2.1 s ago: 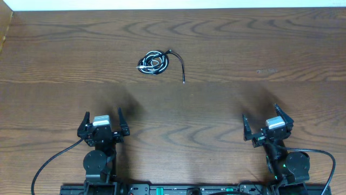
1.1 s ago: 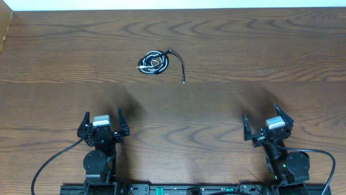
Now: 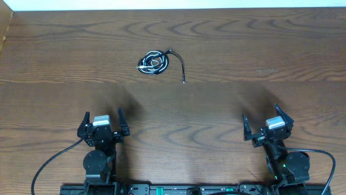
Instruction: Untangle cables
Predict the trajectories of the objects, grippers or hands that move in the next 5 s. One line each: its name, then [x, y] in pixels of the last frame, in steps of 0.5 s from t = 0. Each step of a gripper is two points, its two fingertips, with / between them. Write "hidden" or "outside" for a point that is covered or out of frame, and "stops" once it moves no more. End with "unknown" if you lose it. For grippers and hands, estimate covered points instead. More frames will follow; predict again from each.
robot's left gripper: [90, 112]/[120, 109] [90, 112]/[120, 109] [90, 112]/[120, 109] [91, 111]/[120, 108] [71, 97]/[109, 99] [67, 59]/[108, 57] [124, 76]/[125, 76] [136, 106]/[137, 106] [136, 113]/[142, 111] [132, 115]/[148, 107] [135, 92]/[149, 82]

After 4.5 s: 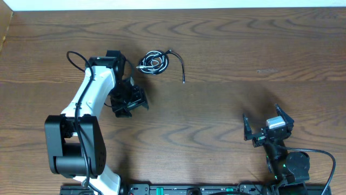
black and white cable bundle: [155, 63] [155, 63] [155, 63] [155, 63] [154, 82] [155, 109] [146, 109] [132, 126] [124, 124] stops
robot's left gripper: [132, 115]/[148, 107] [135, 92]/[149, 82] [126, 64]/[140, 53] [135, 69]/[143, 63] [141, 89]/[141, 88] [141, 118]/[142, 118] [134, 106]/[135, 105] [128, 109]/[137, 105] [129, 113]/[142, 108] [138, 115]/[151, 111] [160, 116]/[172, 114]

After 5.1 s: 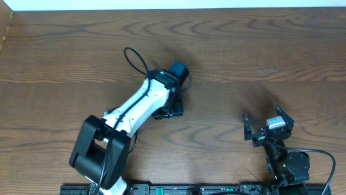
robot's left gripper: [164, 116]/[176, 115] [173, 117]/[186, 116] [165, 114]/[185, 113] [149, 112]/[171, 109] [136, 111]/[159, 105] [137, 108]/[160, 101] stops

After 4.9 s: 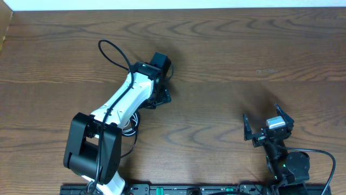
robot's right gripper: [244, 114]/[273, 106] [243, 114]/[272, 106] [237, 117]/[259, 110] [247, 102]/[275, 98] [231, 92]/[245, 91] [223, 96]/[237, 96] [211, 101]/[225, 101] [193, 108]/[206, 109] [194, 107]/[212, 110] [211, 98]/[233, 105] [218, 95]/[240, 104]

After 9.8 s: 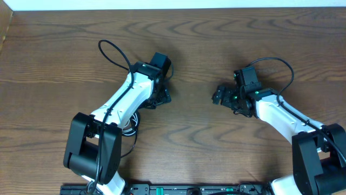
black and white cable bundle: [124, 124] [124, 124] [124, 124] [124, 124] [124, 124] [124, 124] [124, 124] [126, 123] [129, 122] [132, 121] [135, 119]
robot's left gripper: [137, 108]/[160, 101] [137, 108]/[160, 101] [137, 108]/[160, 101] [139, 108]/[164, 103] [122, 102]/[147, 91] [114, 114]/[127, 107] [112, 127]/[124, 121] [124, 125]/[125, 125] [135, 117]/[137, 116] [115, 126]/[122, 122] [120, 131]/[125, 128]
robot's right gripper: [214, 97]/[235, 105] [214, 97]/[235, 105] [214, 97]/[235, 105] [212, 96]/[232, 104] [201, 90]/[205, 91] [177, 104]/[181, 103] [173, 105]/[178, 104] [176, 104]/[180, 103] [178, 104]/[184, 103] stops

